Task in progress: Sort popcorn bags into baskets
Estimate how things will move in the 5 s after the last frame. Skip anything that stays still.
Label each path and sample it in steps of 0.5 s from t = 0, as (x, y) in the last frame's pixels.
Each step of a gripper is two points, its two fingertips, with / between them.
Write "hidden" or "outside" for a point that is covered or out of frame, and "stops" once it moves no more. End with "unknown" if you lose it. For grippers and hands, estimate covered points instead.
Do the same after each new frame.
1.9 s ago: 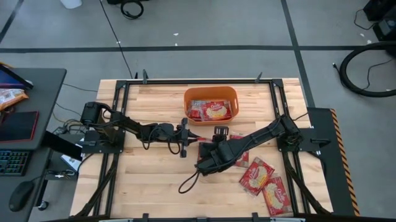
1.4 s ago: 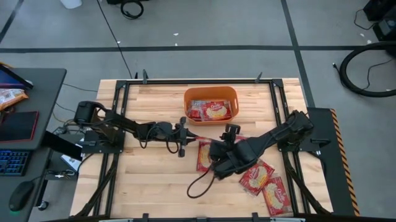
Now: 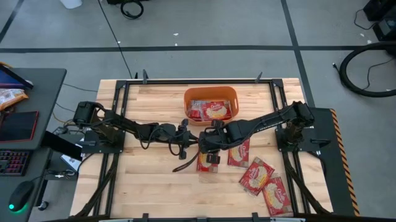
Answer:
robot's left gripper: (201, 141)/(201, 142) (197, 130)/(198, 137) (191, 130)/(191, 138) stops
robot's right gripper: (207, 144)/(208, 142) (214, 138)/(215, 136) (214, 116)/(215, 114) (205, 103)/(206, 102) (216, 103)/(219, 100) (220, 103)/(226, 98) (216, 128)/(219, 119) (219, 144)/(221, 134) (225, 155)/(226, 146) (226, 163)/(226, 155) (227, 166)/(227, 158)

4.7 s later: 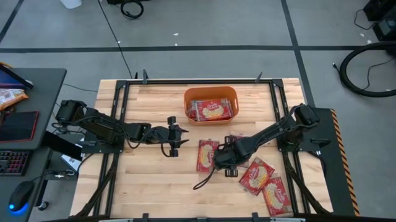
red popcorn bag: (239, 150) (239, 150) (242, 149) (243, 148) (244, 148) (244, 148) (244, 148) (242, 147) (237, 146) (228, 144) (214, 124)
robot's right gripper: (226, 163)/(226, 155) (229, 166)/(228, 157) (238, 166)/(237, 158) (241, 163)/(241, 155) (242, 161)/(242, 152) (249, 157)/(250, 151) (252, 151)/(257, 147) (246, 150)/(251, 148) (246, 148)/(247, 147) (237, 144)/(237, 144) (221, 120)/(221, 120)

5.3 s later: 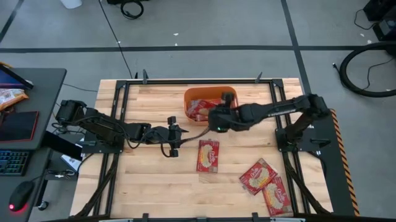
red popcorn bag: (206, 113) (208, 110) (213, 110) stops
red popcorn bag: (208, 156) (208, 156) (208, 156) (208, 156) (208, 156) (208, 156) (207, 155) (207, 152) (208, 143) (214, 124) (218, 110)
robot's right gripper: (216, 106)/(216, 105) (217, 103)/(217, 102) (216, 103)/(217, 97) (215, 135)/(215, 129) (224, 157)/(220, 153) (220, 160)/(217, 156) (217, 158)/(214, 155) (214, 157)/(214, 156) (213, 147)/(213, 147) (221, 126)/(221, 126) (221, 113)/(221, 113)

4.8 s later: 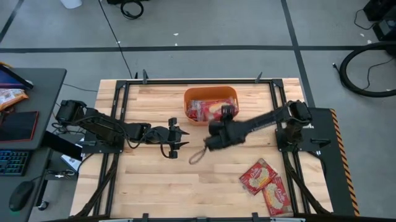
red popcorn bag: (258, 176) (258, 176) (258, 176) (258, 176) (258, 176) (236, 168) (234, 166) (233, 165) (231, 155) (230, 148) (229, 146)
robot's right gripper: (223, 115)/(223, 114) (215, 118)/(215, 116) (215, 126)/(216, 121) (237, 172)/(237, 167) (265, 181)/(265, 176) (230, 156)/(230, 152) (224, 171)/(224, 167) (232, 177)/(232, 173) (237, 171)/(236, 167) (233, 153)/(233, 150) (226, 157)/(227, 153)

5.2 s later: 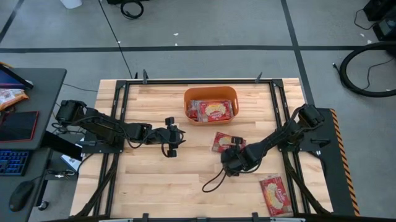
red popcorn bag: (228, 144) (228, 144) (226, 142) (221, 137) (217, 129) (216, 128) (217, 140) (217, 149) (217, 149) (221, 145) (227, 141)
robot's right gripper: (227, 158)/(228, 152) (229, 155)/(230, 149) (229, 151)/(229, 151) (219, 138)/(219, 137) (218, 116)/(218, 115) (216, 115)/(216, 114) (213, 121)/(213, 120) (216, 146)/(216, 143) (223, 159)/(223, 152) (230, 158)/(229, 151) (233, 147)/(233, 139)

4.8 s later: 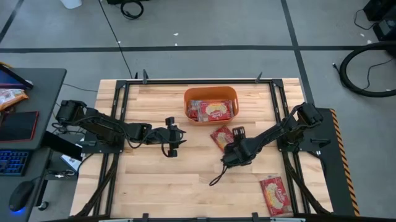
red popcorn bag: (227, 141) (226, 141) (226, 141) (229, 139) (226, 138) (224, 139) (222, 140) (216, 145) (215, 146) (216, 143) (217, 132)
robot's left gripper: (186, 132)/(187, 140) (186, 132)/(187, 140) (186, 133)/(187, 140) (186, 133)/(187, 140) (186, 132)/(187, 140) (186, 132)/(187, 140) (199, 135)/(199, 143) (206, 140)/(205, 152) (209, 143)/(208, 149) (208, 143)/(208, 144) (208, 133)/(208, 135)
robot's right gripper: (239, 147)/(237, 140) (221, 151)/(222, 144) (221, 153)/(223, 146) (224, 149)/(225, 146) (224, 146)/(224, 146) (224, 138)/(224, 138) (224, 141)/(224, 141) (216, 148)/(216, 148) (215, 149)/(215, 149) (220, 146)/(221, 142) (234, 136)/(236, 132)

